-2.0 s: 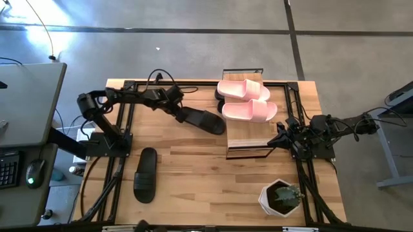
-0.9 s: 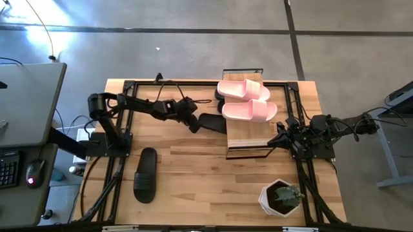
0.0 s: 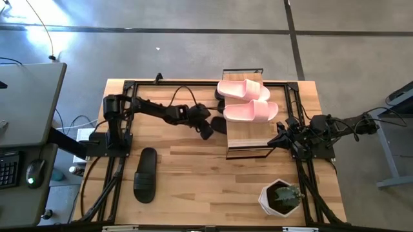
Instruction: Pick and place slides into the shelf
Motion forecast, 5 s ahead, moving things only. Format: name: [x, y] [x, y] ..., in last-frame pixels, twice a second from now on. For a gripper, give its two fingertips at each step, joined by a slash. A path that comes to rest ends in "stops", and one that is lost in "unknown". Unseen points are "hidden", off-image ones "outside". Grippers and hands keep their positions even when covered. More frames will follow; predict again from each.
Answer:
robot's left gripper: [210, 126]/[210, 126] [213, 129]/[213, 129] [214, 130]/[214, 130] [213, 125]/[213, 125] [216, 124]/[216, 124] [214, 127]/[214, 127] [210, 129]/[210, 129] [175, 159]/[175, 159] [150, 162]/[151, 164] [145, 173]/[146, 177] [150, 175]/[150, 179]

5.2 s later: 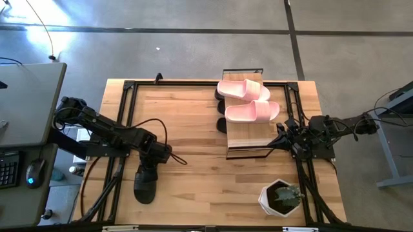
black slide sandal: [145, 176] [145, 176] [146, 176] [156, 165] [169, 150] [181, 137] [191, 130] [201, 139] [208, 141] [214, 142] [217, 143]
robot's left gripper: [150, 175]/[151, 179] [148, 174]/[148, 178] [149, 176]/[149, 179] [150, 179]/[150, 180] [163, 174]/[163, 174] [185, 130]/[185, 130] [194, 127]/[194, 127] [206, 137]/[206, 137] [211, 138]/[211, 138] [219, 139]/[219, 139] [221, 140]/[221, 140]

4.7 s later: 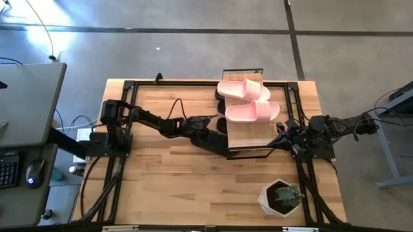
black slide sandal: [217, 143] [217, 143] [217, 143] [217, 143] [217, 143] [217, 143] [217, 143] [223, 146] [226, 146] stops
robot's left gripper: [221, 140]/[221, 140] [221, 140]/[222, 141] [220, 142]/[223, 145] [219, 141]/[221, 143] [213, 137]/[216, 140] [186, 132]/[188, 137] [188, 131]/[189, 134] [197, 139]/[197, 139] [204, 140]/[205, 140] [203, 140]/[203, 140] [199, 142]/[199, 142]
robot's right gripper: [268, 146]/[268, 146] [268, 146]/[268, 146] [268, 146]/[268, 146] [268, 146]/[268, 146] [268, 146]/[268, 146] [268, 147]/[268, 147] [268, 146]/[268, 146] [268, 146]/[268, 146] [268, 146]/[268, 146] [268, 145]/[268, 145] [278, 135]/[278, 135]

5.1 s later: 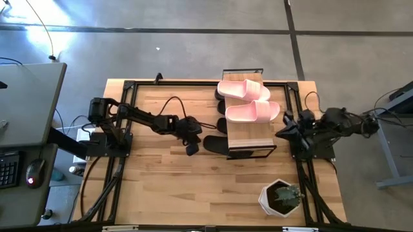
black slide sandal: [229, 147] [231, 147] [237, 148] [241, 149] stops
robot's left gripper: [201, 142]/[201, 142] [204, 141]/[204, 142] [210, 143]/[210, 143] [215, 148]/[215, 148] [216, 150]/[216, 150] [214, 146]/[214, 147] [213, 146]/[213, 146] [208, 120]/[209, 121] [202, 82]/[203, 82] [209, 74]/[209, 75] [212, 75]/[213, 75]
robot's right gripper: [277, 135]/[277, 135] [273, 134]/[273, 134] [270, 135]/[270, 135] [270, 135]/[270, 135] [270, 135]/[270, 135] [269, 135]/[269, 135] [280, 127]/[280, 127] [272, 126]/[272, 126] [281, 115]/[281, 115] [284, 121]/[284, 121] [283, 121]/[283, 121]

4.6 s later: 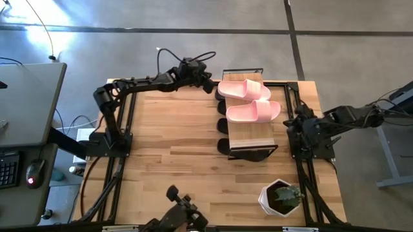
robot's left gripper: [211, 74]/[211, 74] [212, 75]/[213, 75] [215, 78]/[215, 79] [215, 79]/[215, 80] [216, 81]/[216, 81] [216, 85]/[216, 86] [217, 89]/[217, 89] [212, 105]/[212, 105] [217, 127]/[217, 127] [221, 124]/[221, 124] [222, 121]/[222, 121]
robot's right gripper: [284, 123]/[284, 123] [284, 120]/[284, 120] [283, 117]/[283, 117] [280, 115]/[280, 115] [274, 115]/[274, 115] stops

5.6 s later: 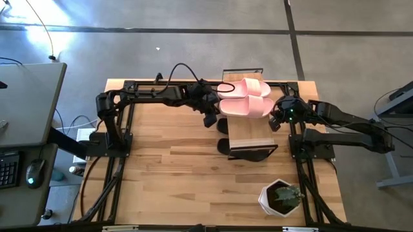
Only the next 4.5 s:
robot's left gripper: [221, 114]/[221, 114] [220, 115]/[220, 115] [211, 120]/[211, 120] [209, 149]/[209, 149] [213, 147]/[213, 147] [216, 148]/[216, 148] [218, 147]/[218, 147] [219, 145]/[219, 145] [215, 126]/[215, 126] [201, 107]/[201, 107]
robot's right gripper: [271, 114]/[271, 114] [271, 113]/[271, 113] [274, 114]/[274, 114] [280, 114]/[280, 114] [281, 115]/[281, 115] [281, 115]/[281, 115] [281, 115]/[281, 115] [280, 116]/[280, 116] [283, 116]/[283, 116] [310, 115]/[310, 115]

